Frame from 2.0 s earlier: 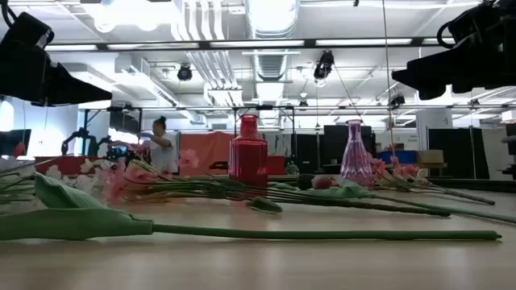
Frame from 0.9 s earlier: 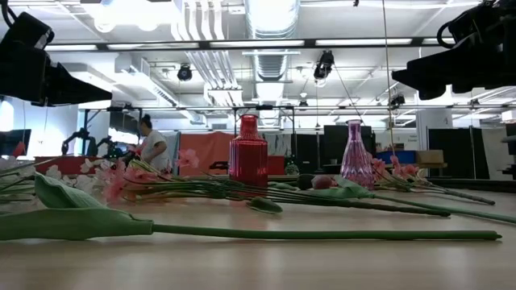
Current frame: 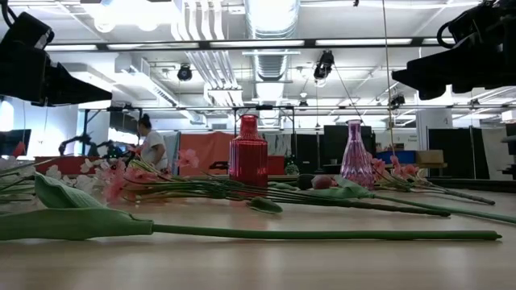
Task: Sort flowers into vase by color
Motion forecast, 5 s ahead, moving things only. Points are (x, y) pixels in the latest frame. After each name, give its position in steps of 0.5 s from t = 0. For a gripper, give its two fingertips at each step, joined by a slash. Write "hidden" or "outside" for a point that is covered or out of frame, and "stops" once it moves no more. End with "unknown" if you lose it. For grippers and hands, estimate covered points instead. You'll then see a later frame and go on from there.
robot's left gripper: (111, 95)/(111, 95) (113, 82)/(113, 82) (115, 62)/(115, 62) (113, 33)/(113, 33) outside outside (126, 12)/(126, 12) (123, 8)/(123, 8) (121, 17)/(121, 17) stops
robot's right gripper: (406, 74)/(393, 82) (404, 59)/(392, 74) (399, 47)/(392, 76) (408, 11)/(394, 41) outside/(393, 17) (371, 41)/(367, 61) (345, 71)/(348, 85) (280, 120)/(292, 128) (216, 171)/(237, 168) (215, 185)/(234, 179) (225, 205)/(228, 204)

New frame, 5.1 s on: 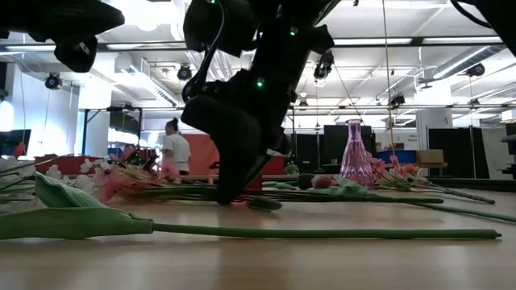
pink blossom bunch: (231, 187) (198, 93) (238, 29) (253, 26) (252, 31) (248, 35) (242, 51) (235, 69) (233, 75) stops
robot's left gripper: (121, 17)/(121, 17) (121, 16)/(121, 16) (121, 12)/(121, 12) (122, 7)/(122, 7) (122, 7)/(122, 7) (122, 7)/(122, 7) (122, 7)/(122, 7) (124, 10)/(124, 10) (122, 25)/(122, 25) (101, 59)/(101, 59) (81, 106)/(81, 106)
robot's right gripper: (224, 201)/(225, 201) (210, 91)/(210, 91) outside (260, 1)/(260, 1) (254, 2)/(254, 2) (247, 15)/(248, 17) (234, 37)/(244, 47) (268, 53)/(281, 69) (357, 73)/(365, 92) (456, 119)/(459, 137) outside

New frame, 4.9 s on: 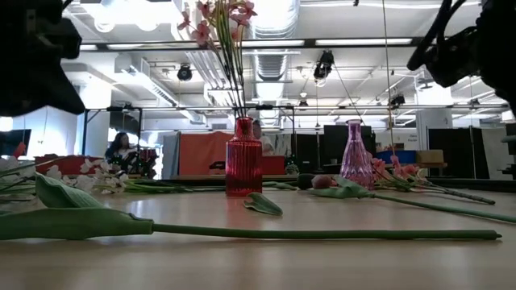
pink blossom bunch: (415, 180) (415, 180) (415, 180) (415, 179) (415, 176) (396, 115) (368, 33) (337, 8) (301, 6) (271, 14) (261, 26)
robot's left gripper: (81, 110)/(81, 110) (86, 88)/(86, 88) (88, 89)/(88, 89) (91, 89)/(91, 89) (92, 88)/(92, 88) (94, 86)/(94, 86) (102, 76)/(102, 76) outside outside outside outside
robot's right gripper: outside (440, 145)/(456, 137) (417, 158)/(441, 159) (418, 189)/(439, 189) (434, 189)/(435, 189) (419, 121)/(420, 121) (373, 37)/(373, 37) outside outside (268, 7)/(268, 8) (262, 25)/(262, 25)

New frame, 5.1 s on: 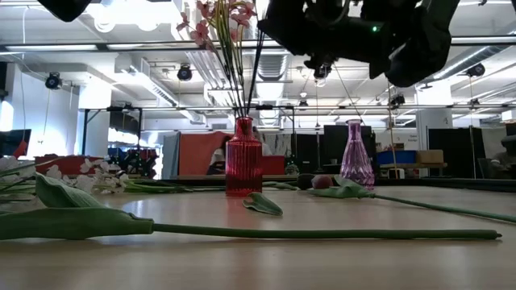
pink blossom bunch: (260, 28) (257, 40) (254, 44) (253, 57) (260, 69) stops
dark pink tulip: (395, 197) (395, 197) (395, 197) (395, 197) (395, 197) (395, 197) (395, 197) (394, 181) (393, 158) (391, 135) (468, 39)
robot's right gripper: (261, 28)/(262, 28) (256, 40)/(256, 40) (252, 45)/(255, 48) (246, 62)/(262, 71) (276, 76)/(296, 86) (312, 98)/(330, 109) (363, 117)/(387, 139) (361, 176)/(385, 177) (360, 201)/(368, 198) (400, 155)/(400, 155) outside

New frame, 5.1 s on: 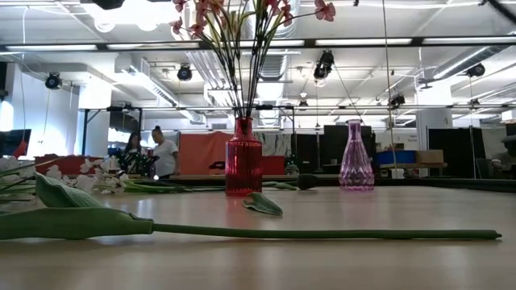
dark pink tulip: (496, 6) (389, 9) (357, 16) (355, 26) (353, 36) (351, 49) (351, 55) (355, 74) (359, 92) (363, 111) (363, 111)
robot's left gripper: outside outside outside outside outside outside outside outside (61, 92)/(62, 80) outside outside
robot's right gripper: outside outside outside (356, 7)/(356, 7) (350, 25)/(350, 25) (346, 39)/(346, 39) (343, 43)/(350, 43) (349, 48)/(370, 46) (360, 38)/(387, 37) (358, 15)/(385, 19) (359, 9)/(386, 14)

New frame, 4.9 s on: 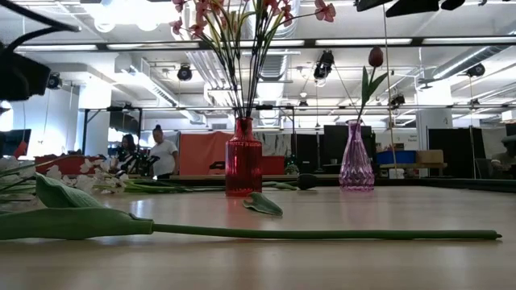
pale blossom bunch: (32, 182) (32, 180) (39, 174) (60, 42) hidden hidden hidden hidden (234, 41) (234, 46) (235, 51)
robot's left gripper: outside outside outside (92, 27)/(92, 27) outside outside outside outside (233, 5)/(233, 5) (235, 8)/(235, 8) (238, 19)/(238, 19)
robot's right gripper: (359, 11)/(385, 15) (360, 8)/(386, 13) (361, 4)/(387, 11) (361, 4)/(387, 11) (361, 4)/(387, 11) (361, 4)/(387, 11) (358, 7)/(384, 14) outside/(350, 10) stops

